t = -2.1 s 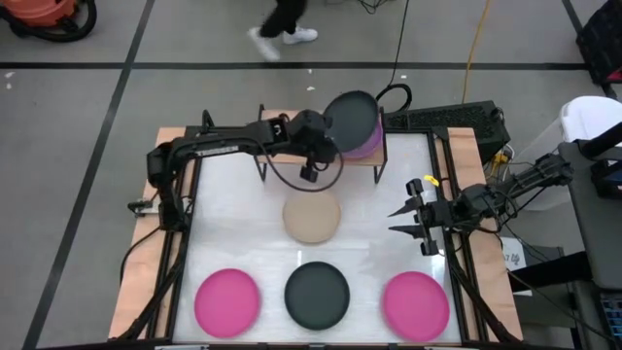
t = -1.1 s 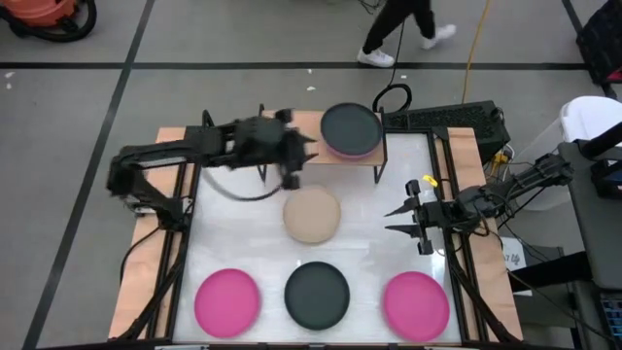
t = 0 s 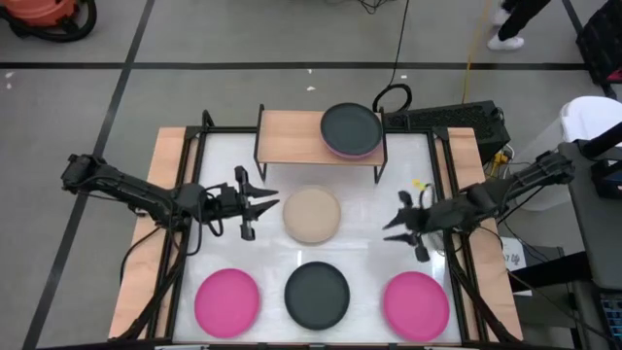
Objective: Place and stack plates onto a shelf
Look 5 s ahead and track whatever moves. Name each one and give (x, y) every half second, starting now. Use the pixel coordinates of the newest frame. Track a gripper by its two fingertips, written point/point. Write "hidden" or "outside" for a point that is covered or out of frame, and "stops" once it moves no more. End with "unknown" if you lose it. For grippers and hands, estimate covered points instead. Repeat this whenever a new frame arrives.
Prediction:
pink plate: (415, 306) (415, 306) (415, 306) (410, 304) (405, 305) (375, 275) (341, 198) (314, 134) (291, 128) (289, 131) (290, 144)
robot's left gripper: (278, 193)/(280, 200) (279, 194)/(280, 202) (280, 195)/(281, 203) (280, 194)/(281, 202) (281, 192)/(282, 199) (282, 191)/(283, 199) (269, 195)/(270, 202) stops
robot's right gripper: (384, 239)/(382, 230) (397, 274)/(395, 267) (397, 281)/(395, 273) (399, 276)/(398, 270) (398, 272)/(398, 272) (377, 241)/(377, 241) (358, 166)/(358, 166) (331, 106)/(331, 106) (309, 111)/(309, 111) (307, 115)/(308, 114) (311, 114)/(313, 112)

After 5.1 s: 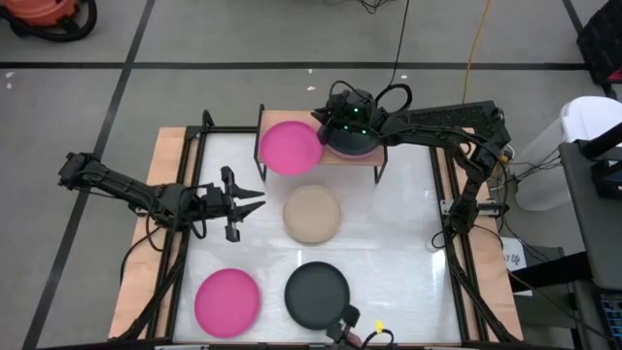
pink plate: (291, 148) (291, 146) (291, 145) (290, 143) (290, 142) (290, 141) (290, 140) (290, 140) (288, 135) (285, 126) (286, 128)
beige plate: (311, 215) (311, 215) (311, 215) (311, 215) (311, 215) (311, 215) (309, 213) (306, 204) (300, 181) (290, 151) (282, 117)
robot's left gripper: (265, 194)/(266, 202) (281, 200)/(282, 207) (295, 181)/(298, 187) (292, 169)/(295, 174) (303, 221)/(302, 228) (297, 241)/(295, 247) (294, 232)/(292, 238) (297, 227)/(297, 228) (293, 200)/(293, 200) (286, 183)/(286, 184) (279, 139)/(279, 140)
robot's right gripper: (312, 113)/(313, 110) (329, 112)/(330, 109) (365, 143)/(365, 138) (370, 158)/(371, 154) (370, 205)/(368, 201) (369, 225)/(368, 220) stops

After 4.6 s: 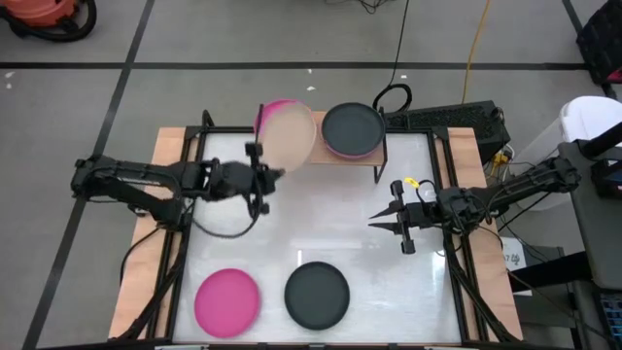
pink plate: (285, 126) (286, 128) (288, 134) (289, 140) stops
beige plate: (288, 137) (281, 112) (288, 125) (291, 133) stops
robot's left gripper: (284, 170)/(284, 171) (281, 141)/(281, 142) (285, 157)/(285, 157) (284, 166)/(284, 166) (284, 163)/(284, 164) (284, 159)/(284, 166) (292, 166)/(291, 176) (284, 213)/(283, 224) (271, 205)/(273, 216) stops
robot's right gripper: (369, 223)/(368, 219) (369, 223)/(368, 219) (369, 223)/(368, 219) (369, 224)/(368, 219) (369, 224)/(368, 219) (369, 224)/(368, 219) (369, 224)/(368, 219) (367, 228)/(366, 223) (345, 259)/(343, 252) (329, 265)/(327, 253) (328, 266)/(327, 256)

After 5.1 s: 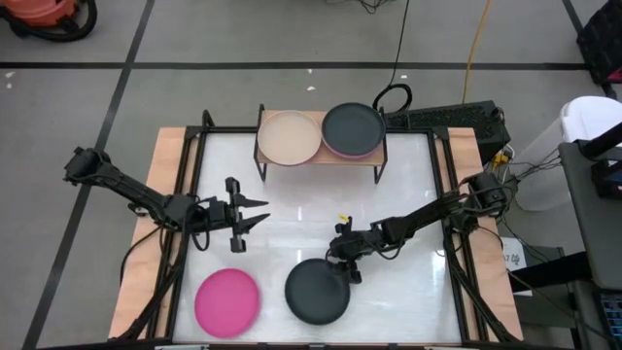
dark grey plate: (317, 292) (338, 294) (322, 235) (308, 153) (294, 129) (289, 135) stops
pink plate: (226, 303) (226, 303) (226, 303) (226, 303) (226, 303) (226, 303) (226, 303) (226, 303) (226, 303) (226, 303) (238, 291)
robot's left gripper: (269, 204)/(270, 215) (269, 204)/(270, 215) (268, 202)/(269, 213) (266, 196)/(268, 206) (267, 196)/(269, 206) (268, 197)/(270, 207) (279, 214)/(279, 224) (274, 244)/(272, 254) (268, 254)/(266, 262) (260, 256)/(258, 264) (247, 266)/(244, 275)
robot's right gripper: (328, 266)/(327, 257) (328, 261)/(328, 261) (326, 220)/(326, 220) (341, 115)/(341, 114) (307, 108)/(307, 108) (309, 108)/(312, 104) (334, 150)/(335, 136) (367, 197)/(367, 184) (368, 208)/(368, 195) stops

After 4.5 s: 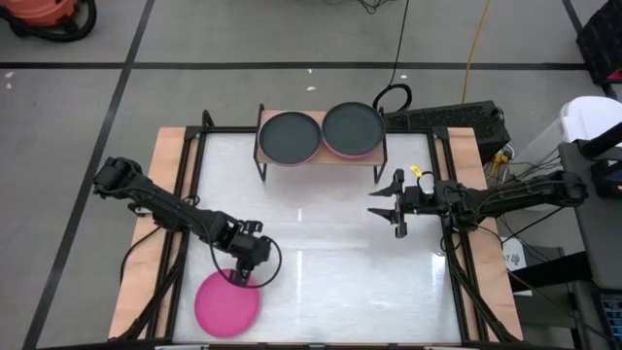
pink plate: (226, 303) (238, 291) (250, 279) (261, 266) (271, 223) (280, 180) (289, 137) stops
robot's left gripper: (260, 256)/(258, 264) (247, 266)/(244, 275) (243, 271)/(242, 275) (262, 235)/(262, 235) (274, 119)/(274, 119) (268, 111)/(268, 111) (263, 106)/(270, 112) (225, 96)/(231, 108) (231, 141)/(234, 153) (247, 163)/(250, 174) (250, 174)/(251, 186)
robot's right gripper: (368, 207)/(368, 195) (368, 208)/(368, 195) (368, 208)/(368, 195) (367, 208)/(367, 195) (367, 208)/(367, 195) (367, 208)/(367, 196) (367, 208)/(367, 196) (377, 205)/(377, 192) (391, 202)/(391, 188) (397, 202)/(397, 189) (397, 206)/(397, 193)

